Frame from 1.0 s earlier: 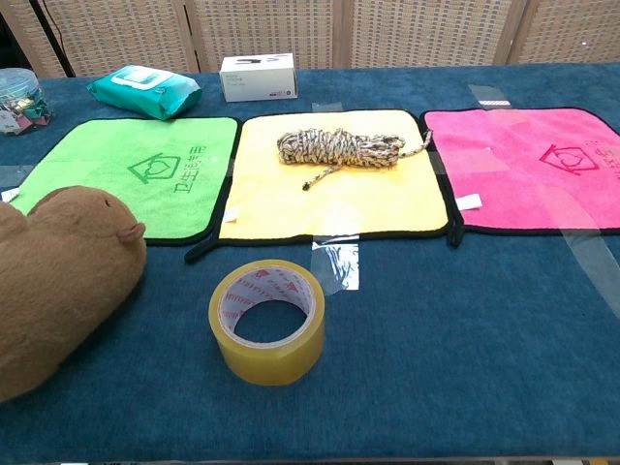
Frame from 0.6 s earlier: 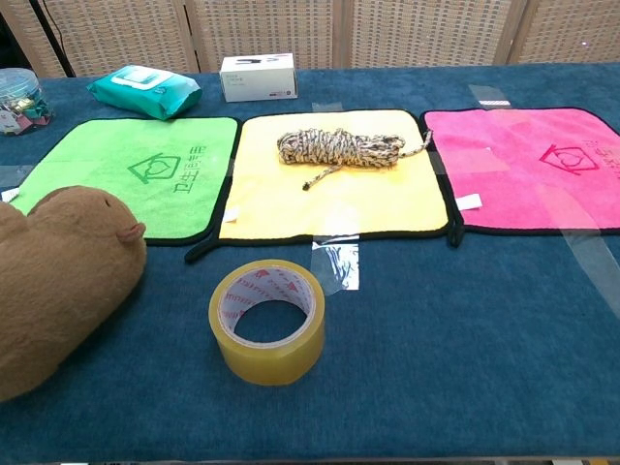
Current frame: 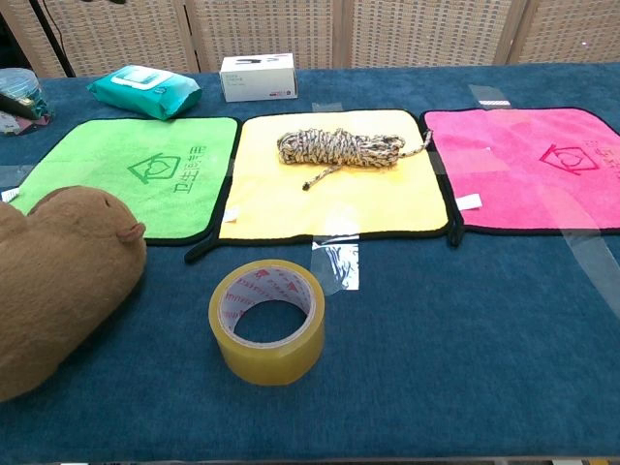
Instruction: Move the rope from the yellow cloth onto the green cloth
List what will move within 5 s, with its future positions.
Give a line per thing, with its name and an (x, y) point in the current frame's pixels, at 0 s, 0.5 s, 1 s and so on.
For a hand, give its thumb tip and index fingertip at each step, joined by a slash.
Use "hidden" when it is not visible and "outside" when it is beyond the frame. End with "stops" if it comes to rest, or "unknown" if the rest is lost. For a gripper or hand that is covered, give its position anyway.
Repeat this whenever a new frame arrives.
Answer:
coiled speckled rope: (341, 149) (341, 149) (341, 149) (338, 149) (315, 147) (271, 142) (230, 138) (222, 139) (217, 142) (206, 153) (203, 155)
five-fingered robot hand: (37, 118)/(124, 2) (227, 148)/(314, 70) (280, 189)/(357, 127) (303, 200)/(377, 142) (262, 195)/(339, 138) (206, 187)/(283, 132) (161, 185)/(240, 127) (125, 187)/(205, 129) (106, 184)/(186, 123) (117, 165)/(194, 97) (192, 198)/(266, 132)

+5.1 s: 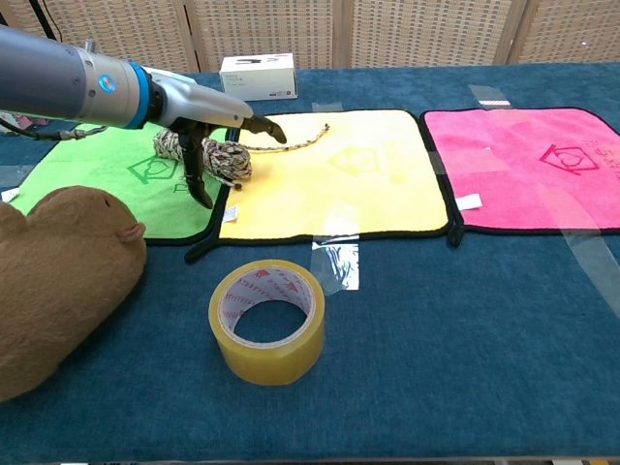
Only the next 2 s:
coiled speckled rope: (203, 155) (203, 155) (177, 158) (116, 160) (95, 158)
five-fingered robot hand: (210, 207)/(284, 142) (193, 210)/(269, 150) (139, 215)/(214, 152) (68, 213)/(150, 151) (56, 197)/(134, 134)

